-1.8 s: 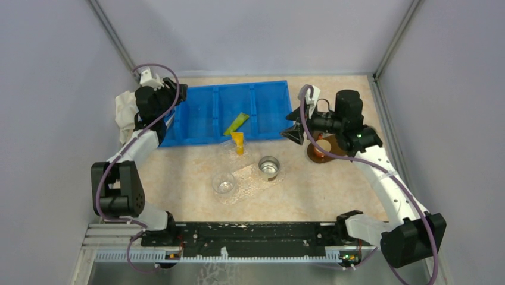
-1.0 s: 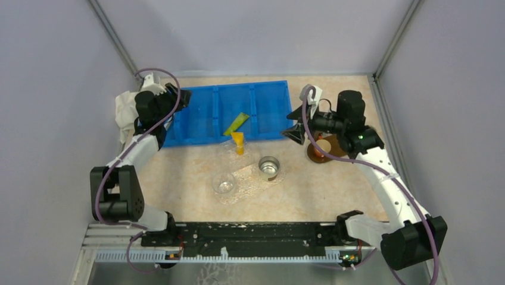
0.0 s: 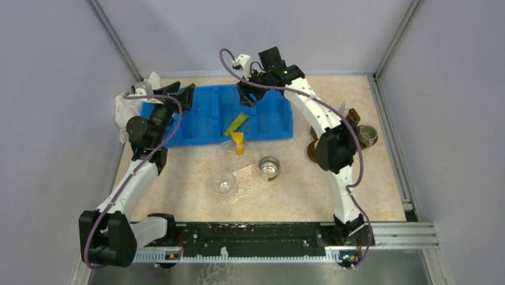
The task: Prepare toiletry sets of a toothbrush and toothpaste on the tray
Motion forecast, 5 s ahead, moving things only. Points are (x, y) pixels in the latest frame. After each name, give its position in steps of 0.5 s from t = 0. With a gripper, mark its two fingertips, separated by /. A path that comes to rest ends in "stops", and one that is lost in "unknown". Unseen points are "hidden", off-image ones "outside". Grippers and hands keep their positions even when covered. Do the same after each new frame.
green toothpaste tube: (237, 124) (237, 124) (237, 124) (237, 124) (236, 124) (234, 112) (242, 106) (260, 111) (269, 115) (270, 122) (269, 129)
robot's left gripper: (180, 82)/(193, 84) (228, 98)/(235, 100) (233, 114)/(243, 115) (234, 121)/(245, 124) (236, 122)/(241, 123) (236, 111)/(238, 111) (237, 88)/(238, 88) (260, 100)/(261, 101) (272, 110)/(272, 110) (257, 100)/(260, 117) (265, 115)/(261, 132)
robot's right gripper: (240, 104)/(247, 93) (277, 114)/(286, 104) (290, 122)/(297, 112) (289, 122)/(296, 111) (289, 122)/(296, 111) (288, 123)/(295, 112) (284, 132)/(288, 120) (274, 129)/(279, 117) (266, 128)/(267, 124) (266, 134)/(266, 133) (266, 141)/(266, 140)

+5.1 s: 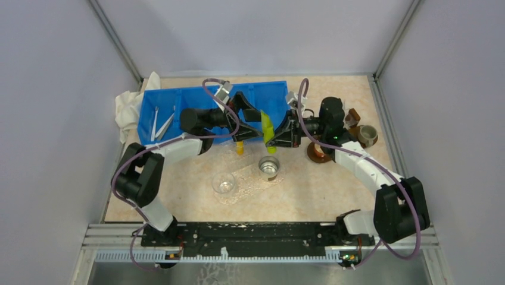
green toothpaste tube: (268, 131) (265, 136) (246, 124) (229, 127) (223, 130) (220, 132) (222, 134) (224, 136) (227, 138) (229, 147) (229, 147)
robot's left gripper: (269, 119)/(264, 133) (268, 130)/(268, 131) (248, 117)/(248, 117) (232, 119)/(232, 119) (221, 124)/(221, 124) (222, 125)/(223, 125) (224, 126)/(224, 126) (225, 128)/(226, 128) (227, 130)/(228, 130) (225, 129)/(230, 130) (215, 122)/(233, 126)
robot's right gripper: (265, 142)/(265, 141) (263, 147)/(263, 146) (271, 145)/(272, 128) (282, 135)/(287, 119) stops

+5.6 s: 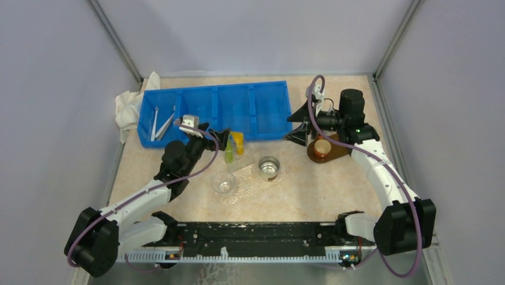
robot's left gripper: (209, 123)/(229, 128) (206, 122)/(227, 127) (193, 103)/(215, 105) (175, 72)/(197, 72) (176, 72)/(194, 72) (170, 81)/(178, 80) (157, 103)/(164, 99) (164, 108)/(172, 104) (164, 122)/(174, 119) (169, 120)/(173, 118) (166, 123)/(171, 122)

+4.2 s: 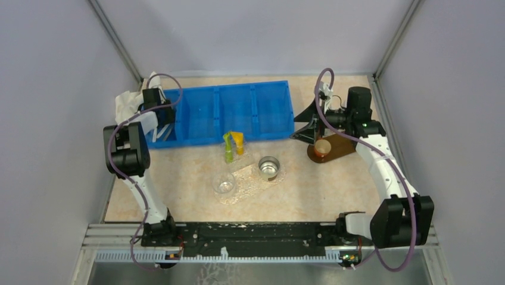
robot's left gripper: (165, 122)/(175, 119) (170, 119)/(172, 119) (167, 122)/(172, 120) (168, 123)/(168, 123) (163, 117)/(166, 116) (167, 121)/(173, 119) (169, 119)/(170, 118) stops

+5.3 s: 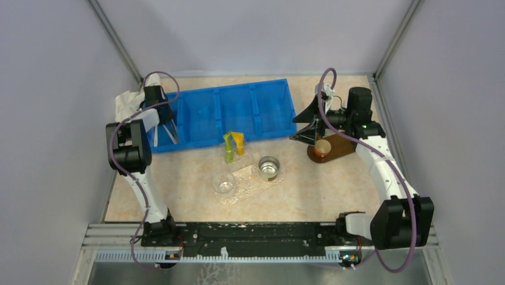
robot's left gripper: (167, 118)/(170, 117) (167, 117)/(167, 117) (166, 116)/(166, 116) (161, 99)/(161, 99) (162, 105)/(168, 103) (165, 118)/(173, 114) (167, 113)/(172, 111) (170, 110)/(170, 110) (162, 101)/(162, 101) (154, 90)/(154, 90) (153, 86)/(156, 85)
robot's right gripper: (290, 136)/(292, 120) (290, 136)/(292, 120) (290, 136)/(292, 120) (289, 136)/(292, 120) (281, 140)/(283, 124) (281, 140)/(283, 124) (281, 141)/(283, 125) (282, 142)/(283, 126) (282, 142)/(283, 126) (267, 140)/(268, 124) (260, 130)/(261, 114)

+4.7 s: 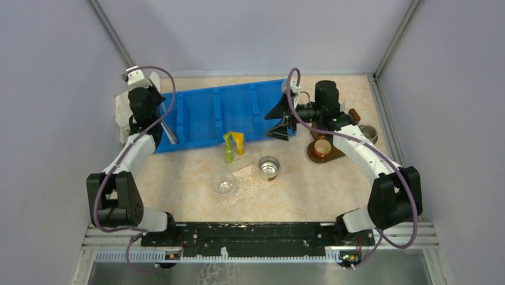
robot's left gripper: (152, 85)/(152, 85) (154, 92)/(163, 89) (161, 118)/(168, 113) (168, 126)/(174, 121) (171, 122)/(171, 122) (170, 124)/(175, 121) (172, 123)/(179, 120) (173, 124)/(175, 123) (170, 125)/(173, 123) (172, 120)/(174, 120) (173, 126)/(173, 126)

